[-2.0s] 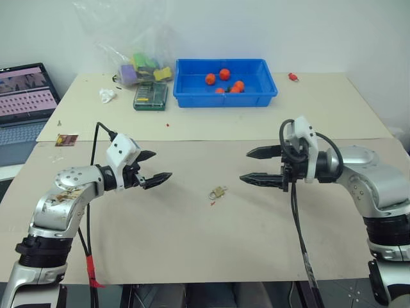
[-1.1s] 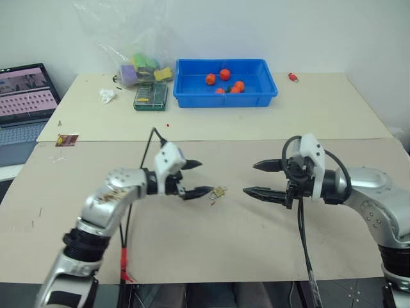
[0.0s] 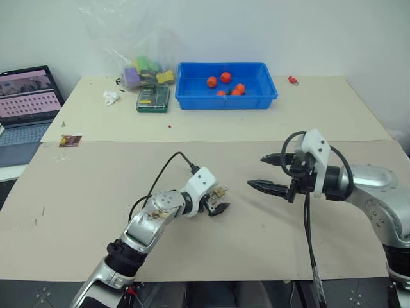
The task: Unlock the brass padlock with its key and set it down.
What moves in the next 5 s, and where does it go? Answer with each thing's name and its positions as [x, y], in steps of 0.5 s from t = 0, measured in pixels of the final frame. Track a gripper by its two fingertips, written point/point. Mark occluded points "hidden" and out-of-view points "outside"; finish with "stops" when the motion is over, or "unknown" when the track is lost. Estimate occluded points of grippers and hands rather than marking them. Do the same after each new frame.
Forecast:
brass padlock: [217, 193] [218, 191] [186, 184] [202, 191] [207, 192] [209, 190] [212, 191] [211, 187] [209, 185] stops
small metal key: [224, 189] [225, 187] [195, 180] [212, 189] [218, 192] [220, 190] [222, 194] [221, 189] [220, 187] stops
left gripper: [212, 184]/[231, 203] [218, 189]/[222, 193] [188, 180]/[190, 185] [204, 185]/[204, 191] [209, 186]/[208, 193] [211, 184]/[210, 192] [214, 185]/[213, 193] [212, 180]/[211, 189] [211, 178]/[210, 187] stops
right gripper: [260, 160]/[247, 182] [264, 157]/[250, 180] [249, 166]/[240, 182] [231, 179]/[225, 197] [225, 182]/[220, 196] [222, 188]/[220, 191] [227, 187]/[225, 196] [225, 192]/[223, 206] [225, 190]/[223, 205] [222, 180]/[219, 194] [219, 183]/[217, 187]

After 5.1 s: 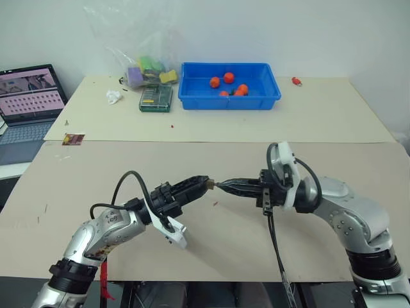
brass padlock: [208, 184] [207, 182] [209, 179] [210, 176] [211, 175] [212, 175] [213, 177] [213, 179] [214, 189] [217, 194] [219, 196]
small metal key: [218, 185] [218, 182] [219, 180] [221, 177] [221, 176] [222, 175] [226, 178] [228, 180] [230, 189] [233, 193] [234, 194]
left gripper: [209, 178]/[208, 186] [208, 175]/[208, 184] [210, 173]/[210, 181] [211, 170]/[211, 178] [212, 169]/[212, 178] [213, 169]/[213, 177] [196, 169]/[202, 181] [174, 167]/[185, 185] [205, 197]/[207, 200] [211, 197]/[213, 200] [217, 196]/[218, 200]
right gripper: [218, 184]/[217, 185] [216, 185]/[213, 190] [216, 186]/[212, 195] [217, 185]/[212, 196] [217, 178]/[212, 187] [217, 171]/[213, 179] [219, 174]/[215, 181] [220, 177]/[216, 183] [222, 185]/[218, 193] [225, 189]/[221, 198] [226, 192]/[223, 200]

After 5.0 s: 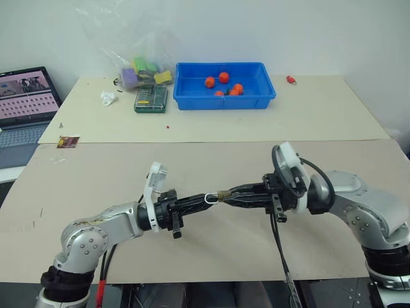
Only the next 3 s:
brass padlock: [219, 196] [225, 187] [224, 193] [233, 200] [240, 187] [221, 199] [210, 199]
small metal key: [234, 194] [239, 187] [239, 193] [248, 201] [254, 189] [234, 200] [222, 200]
left gripper: [217, 196]/[218, 200] [222, 198]/[223, 201] [224, 198]/[225, 200] [222, 194]/[223, 197] [203, 180]/[208, 188] [179, 176]/[192, 201] [186, 184]/[199, 214]
right gripper: [226, 192]/[223, 200] [231, 184]/[227, 191] [231, 189]/[227, 197] [239, 198]/[236, 205] [247, 185]/[243, 192] [229, 197]/[225, 203] [224, 198]/[218, 206]

